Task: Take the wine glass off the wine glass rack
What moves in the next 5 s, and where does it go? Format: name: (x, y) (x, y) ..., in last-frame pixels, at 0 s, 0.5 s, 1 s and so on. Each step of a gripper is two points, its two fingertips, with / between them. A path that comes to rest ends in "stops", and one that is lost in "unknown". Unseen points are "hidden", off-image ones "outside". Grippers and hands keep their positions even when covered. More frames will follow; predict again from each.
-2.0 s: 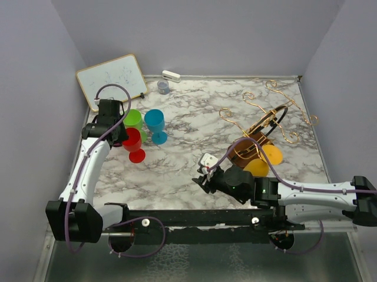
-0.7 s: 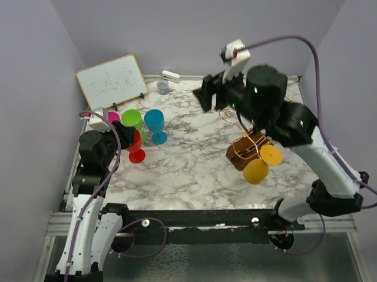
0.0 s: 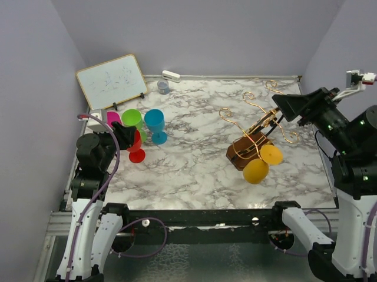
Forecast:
robot's left gripper: (127, 127)/(135, 126) (131, 128)/(138, 127) (131, 128)/(139, 128) (134, 129)/(141, 128) (148, 133)/(154, 132) (160, 133)/(165, 134) (163, 135)/(169, 136) (162, 135)/(168, 136) (165, 137)/(170, 138) stops
robot's right gripper: (275, 93)/(286, 94) (255, 73)/(264, 70) (279, 96)/(284, 100) (284, 120)/(293, 127) (284, 97)/(293, 102) (271, 124)/(276, 129) (287, 101)/(297, 107) (315, 94)/(325, 103) (287, 132)/(296, 140) (281, 148)/(288, 156) (276, 151)/(280, 156)

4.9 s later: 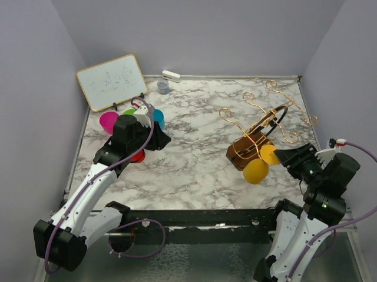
yellow plastic wine glass: (261, 166) (267, 163) (271, 162) (267, 166) (263, 159) (273, 135) (280, 113) (286, 67) (232, 59) (201, 80) (191, 98)
robot's left gripper: (165, 137)/(171, 138) (165, 137)/(171, 138) (166, 137)/(171, 138) (166, 137)/(172, 138) (166, 137)/(172, 138) (165, 137)/(171, 137) (164, 136)/(169, 137) (161, 135)/(167, 135) (159, 133)/(165, 134) (163, 113)/(171, 120) (176, 126)/(178, 136)
robot's right gripper: (277, 151)/(281, 156) (278, 152)/(279, 153) (280, 151)/(280, 151) (278, 157)/(278, 158) (275, 150)/(276, 151) (284, 129)/(284, 129) (290, 105)/(290, 105) (299, 66)/(300, 66) (247, 49)/(248, 48) (204, 77)/(204, 76) (192, 97)/(193, 96)

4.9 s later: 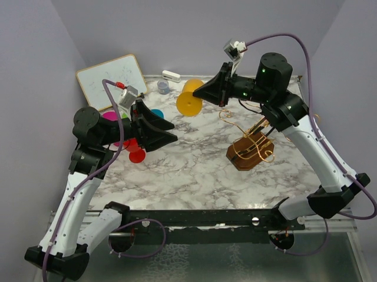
yellow plastic wine glass: (191, 97) (191, 104) (185, 109) (179, 112) (178, 114) (183, 115) (198, 129) (188, 154) (181, 165) (177, 169) (172, 167)
robot's left gripper: (175, 125)/(177, 135) (178, 126)/(180, 134) (180, 124)/(182, 132) (181, 129)/(181, 129) (180, 135)/(180, 135) (178, 131)/(181, 137) (154, 126)/(163, 130) (156, 131)/(164, 132) (159, 148)/(165, 150) (158, 153)/(165, 155) (162, 156)/(162, 156)
robot's right gripper: (193, 93)/(194, 93) (195, 103)/(196, 103) (190, 110)/(191, 109) (183, 118)/(185, 114) (186, 140)/(187, 134) (179, 142)/(179, 141) (201, 151)/(201, 150) (195, 172)/(195, 172) (196, 168)/(195, 168) (193, 172)/(192, 172) (188, 171)/(188, 170)

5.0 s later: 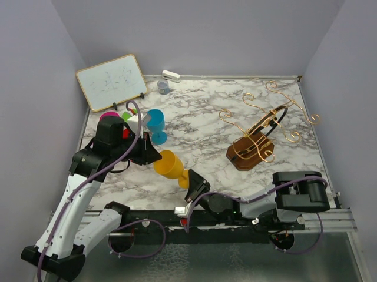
yellow plastic wine glass: (172, 167) (170, 160) (162, 152) (157, 145) stops
robot's left gripper: (162, 156)/(162, 156) (158, 151)/(158, 151) (149, 141)/(149, 141) (144, 137)/(148, 137) (121, 132)/(129, 131) (105, 138)/(113, 135) (109, 138)/(117, 135) (112, 137)/(120, 135) stops
robot's right gripper: (188, 171)/(188, 170) (193, 176)/(190, 168) (199, 184)/(196, 175) (198, 185)/(195, 176) (181, 178)/(181, 167) (185, 74)/(198, 64) (240, 89)/(254, 86) (243, 105)/(258, 100) (242, 109)/(257, 104) (243, 110)/(254, 105) (240, 114)/(253, 109)

